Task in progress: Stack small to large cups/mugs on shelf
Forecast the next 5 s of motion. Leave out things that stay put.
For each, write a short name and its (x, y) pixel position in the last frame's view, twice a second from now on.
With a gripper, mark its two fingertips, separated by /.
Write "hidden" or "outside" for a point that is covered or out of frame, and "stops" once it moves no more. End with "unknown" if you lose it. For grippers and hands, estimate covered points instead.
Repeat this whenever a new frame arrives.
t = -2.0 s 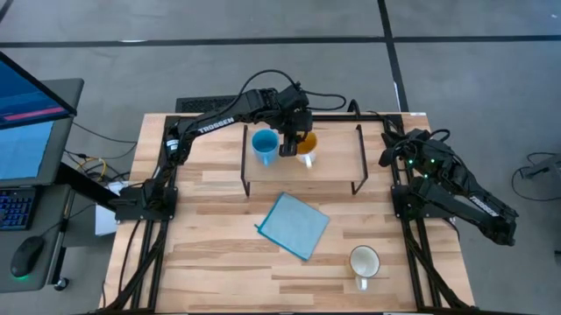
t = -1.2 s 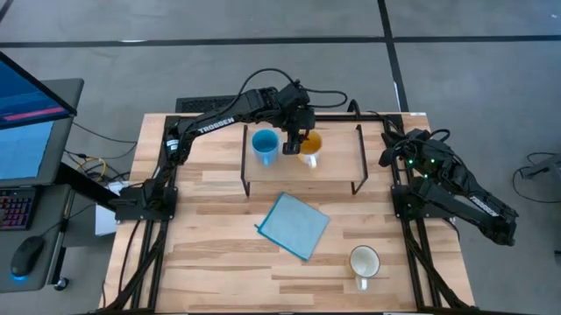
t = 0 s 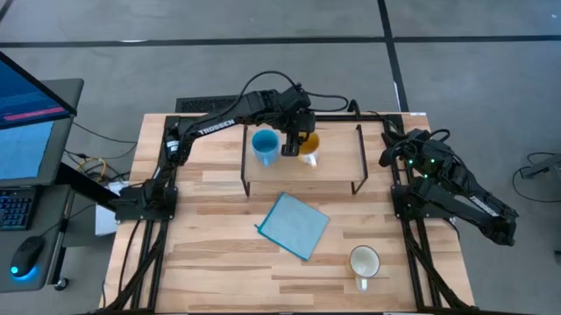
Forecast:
robot's left gripper: (309, 129)/(307, 140) (311, 126)/(309, 138) (315, 129)/(312, 141) (317, 125)/(314, 136) (315, 113)/(314, 126) (286, 74)/(291, 87) (257, 78)/(262, 90) (218, 103)/(224, 114) (219, 113)/(224, 124) (223, 113)/(229, 123) (223, 113)/(229, 123)
robot's right gripper: (381, 134)/(387, 131) (381, 134)/(387, 131) (381, 134)/(387, 131) (381, 134)/(387, 131) (381, 134)/(387, 131) (373, 132)/(376, 128) (361, 126)/(362, 124) (342, 138)/(343, 138) (330, 157)/(330, 157) (325, 159)/(325, 159) (321, 160)/(321, 160)

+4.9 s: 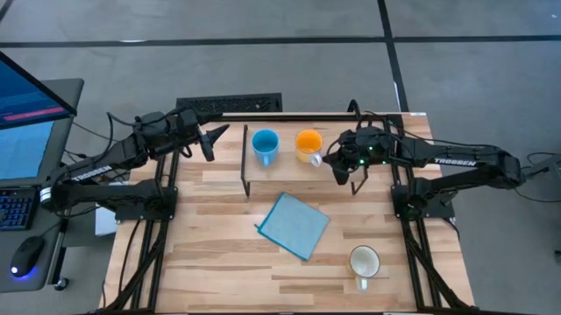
robot's right gripper: (322, 160)/(322, 159) (315, 166)/(315, 165) (316, 162)/(316, 162) (322, 151)/(322, 151) (319, 150)/(320, 150) (317, 154)/(317, 154) (315, 160)/(315, 160) (313, 166)/(313, 166) (308, 167)/(308, 167) (309, 167)/(309, 167) (316, 174)/(316, 174)

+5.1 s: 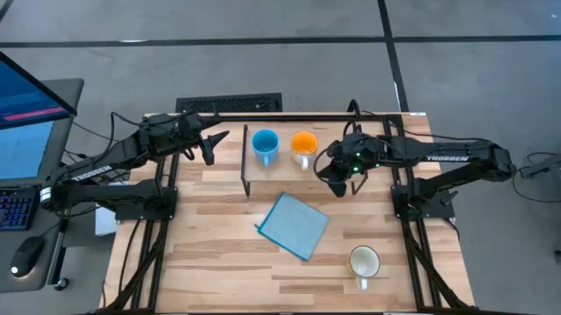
robot's left gripper: (223, 120)/(229, 130) (224, 122)/(229, 133) (224, 123)/(230, 133) (224, 125)/(229, 134) (223, 130)/(228, 139) stops
robot's right gripper: (318, 175)/(318, 175) (347, 177)/(347, 176) (355, 192)/(356, 186) (350, 202)/(348, 192) (367, 234)/(361, 223) (366, 237)/(365, 225) (367, 249)/(365, 237) (357, 251)/(356, 239) (359, 252)/(359, 241) stops

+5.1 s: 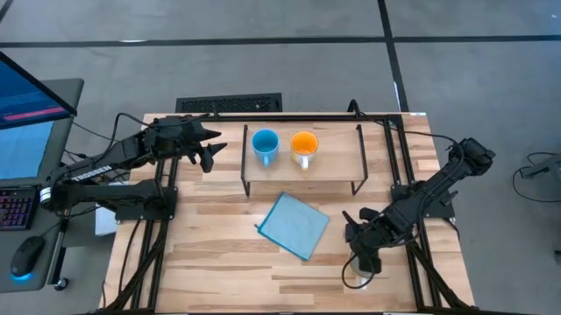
yellow mug with white interior: (364, 264) (364, 264) (363, 258) (361, 238) (354, 203) (347, 168) (343, 154) stops
robot's right gripper: (359, 254)/(359, 243) (360, 251)/(360, 245) (360, 249)/(360, 248) (364, 224)/(364, 223) (358, 178)/(358, 176) (353, 139)/(353, 137) (342, 141)/(342, 140) (343, 138)/(343, 136) (344, 137)/(344, 136) (346, 141)/(346, 140) (348, 137)/(349, 131)

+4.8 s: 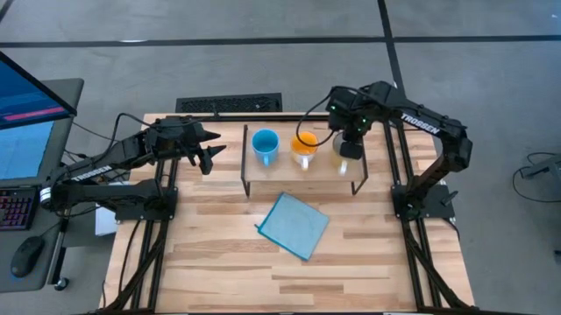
robot's right gripper: (347, 139)/(348, 135) (343, 135)/(344, 129) (341, 134)/(342, 129) (340, 133)/(341, 128) (340, 135)/(340, 130) (340, 135)/(339, 130) stops

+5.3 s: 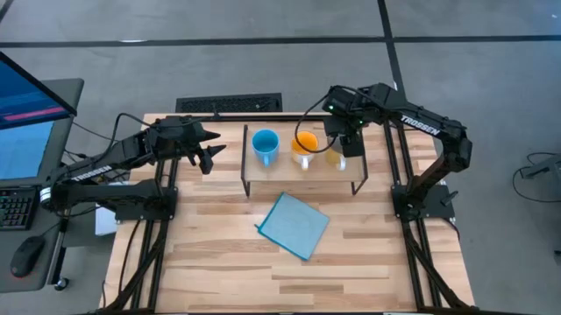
robot's left gripper: (221, 135)/(226, 145) (221, 135)/(226, 145) (221, 134)/(226, 144) (195, 110)/(203, 120) (192, 101)/(201, 110) (183, 100)/(194, 107) (165, 109)/(177, 113) (187, 123)/(197, 129) (187, 129)/(196, 134) stops
robot's right gripper: (341, 140)/(338, 126) (339, 137)/(337, 122) (343, 113)/(346, 97) (383, 75)/(394, 59) (392, 80)/(406, 69) (397, 99)/(410, 92) (399, 110)/(412, 105) (390, 120)/(400, 115) (381, 124)/(390, 119) (376, 126)/(385, 122) (375, 127)/(385, 123)

